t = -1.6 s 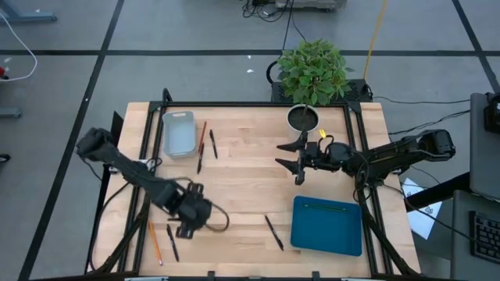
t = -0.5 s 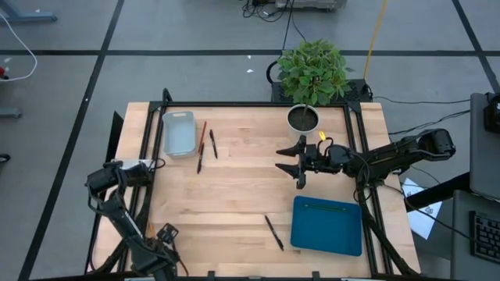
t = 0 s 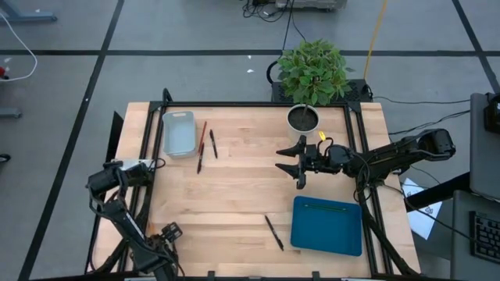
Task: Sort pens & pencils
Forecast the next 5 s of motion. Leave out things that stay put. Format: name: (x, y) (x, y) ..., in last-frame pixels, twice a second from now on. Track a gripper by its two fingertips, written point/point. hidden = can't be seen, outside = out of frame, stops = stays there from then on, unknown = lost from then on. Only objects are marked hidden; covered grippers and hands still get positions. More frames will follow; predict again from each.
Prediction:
orange pencil: (155, 242) (162, 238) (168, 235) (170, 233) hidden hidden hidden (183, 233) (184, 232) (188, 231) (197, 226)
black pen: (173, 243) hidden hidden (180, 238) (188, 235) (191, 233) stops
robot's left gripper: (168, 232)/(155, 241) (179, 221)/(167, 229) (175, 224)/(165, 231) (169, 229)/(165, 231) (171, 228)/(171, 228) (182, 220)/(182, 220) (170, 218)/(168, 221) (164, 214)/(164, 215) (167, 212)/(167, 212) (171, 218)/(171, 218) (176, 220)/(176, 220)
robot's right gripper: (276, 163)/(276, 153) (275, 164)/(276, 153) (275, 165)/(276, 154) (275, 165)/(276, 154) (275, 165)/(276, 154) (275, 165)/(276, 155) (275, 166)/(276, 155) (275, 166)/(276, 155) (275, 166)/(276, 155) (275, 166)/(276, 155) (273, 175)/(273, 165)

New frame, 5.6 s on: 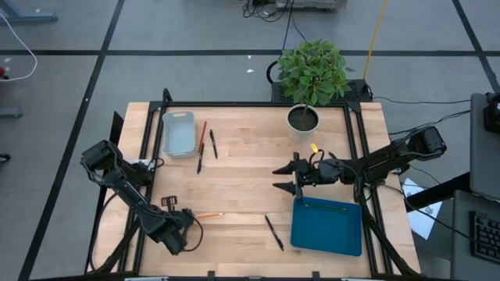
robot's right gripper: (272, 184)/(272, 173) (274, 192)/(273, 181) (275, 193)/(273, 182) (272, 196)/(270, 185) (248, 208)/(247, 196) (234, 209)/(232, 198) (231, 210)/(229, 200) (229, 210)/(229, 201) (227, 209)/(226, 203) stops

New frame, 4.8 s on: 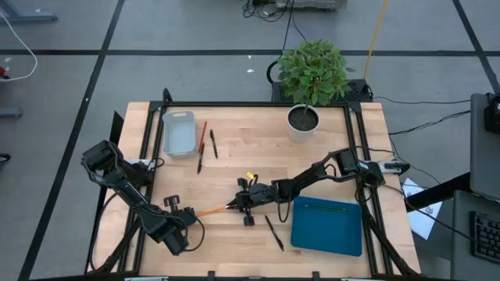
orange pencil: (208, 212) (208, 211) (208, 211) (208, 211) (208, 211) (208, 211) (208, 211) (208, 211) (208, 211) (220, 200) (258, 180)
robot's left gripper: (185, 219)/(185, 220) (185, 218)/(186, 222) (184, 215)/(186, 225) (185, 213)/(187, 225) (184, 212)/(186, 224) (190, 174)/(194, 188) (190, 164)/(196, 176) (207, 184)/(203, 199) (207, 169)/(207, 183) stops
robot's right gripper: (227, 207)/(227, 206) (227, 207)/(227, 206) (227, 206)/(227, 206) (227, 206)/(227, 206) (227, 206)/(227, 206) (227, 206)/(227, 206) (227, 207)/(227, 206) (227, 206)/(227, 206) (227, 206)/(227, 206) (234, 202)/(234, 202) (280, 183)/(280, 183)

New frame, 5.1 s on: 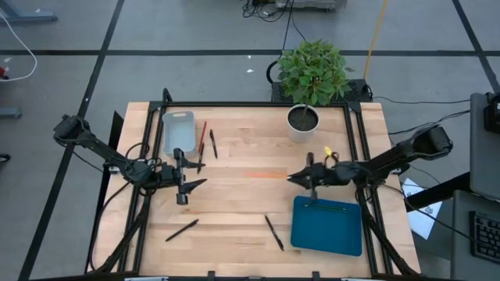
orange pencil: (267, 176) (267, 174) (267, 172) (266, 172) (279, 216) (305, 220) (329, 215) (322, 215) (317, 222) stops
robot's right gripper: (286, 179)/(286, 178) (290, 170)/(290, 169) (289, 173)/(289, 173) (289, 175)/(289, 175) (299, 215)/(299, 214) (330, 216)/(330, 216) (349, 212)/(350, 212) (341, 214)/(341, 213) (339, 216)/(341, 213) (328, 210)/(331, 205) (281, 188)/(284, 180)

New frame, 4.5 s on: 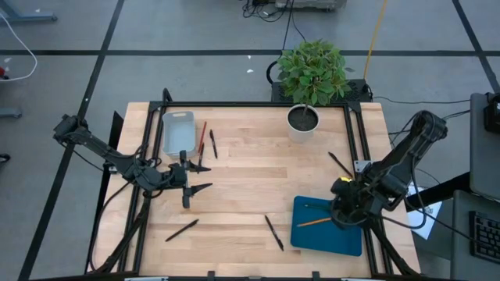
robot's left gripper: (212, 170)/(213, 184) (212, 170)/(213, 184) (212, 170)/(213, 184) (222, 163)/(224, 175) (228, 153)/(229, 166) (223, 139)/(229, 149) (213, 125)/(222, 131) (206, 115)/(215, 119) (213, 124)/(222, 128) (209, 122)/(218, 126) (206, 118)/(215, 122)
robot's right gripper: (328, 210)/(331, 205) (281, 188)/(284, 180) (253, 187)/(253, 178) (276, 174)/(277, 166) (275, 157)/(278, 149) (276, 149)/(279, 141) stops

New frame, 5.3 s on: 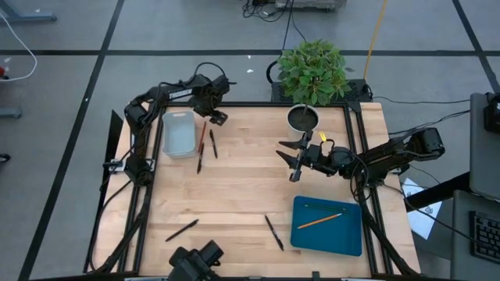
red pencil: (202, 137) (202, 137) (202, 137) (201, 137) (201, 137) (201, 133) (203, 129) (205, 133) (213, 139) stops
robot's left gripper: (204, 117)/(212, 123) (203, 118)/(210, 124) (203, 117)/(210, 123) (202, 120)/(210, 126) (201, 121)/(209, 127) (205, 122)/(206, 123) (206, 123)/(206, 123) (213, 126)/(213, 126) (232, 129)/(232, 129) (233, 134)/(233, 134) (204, 141)/(204, 141)

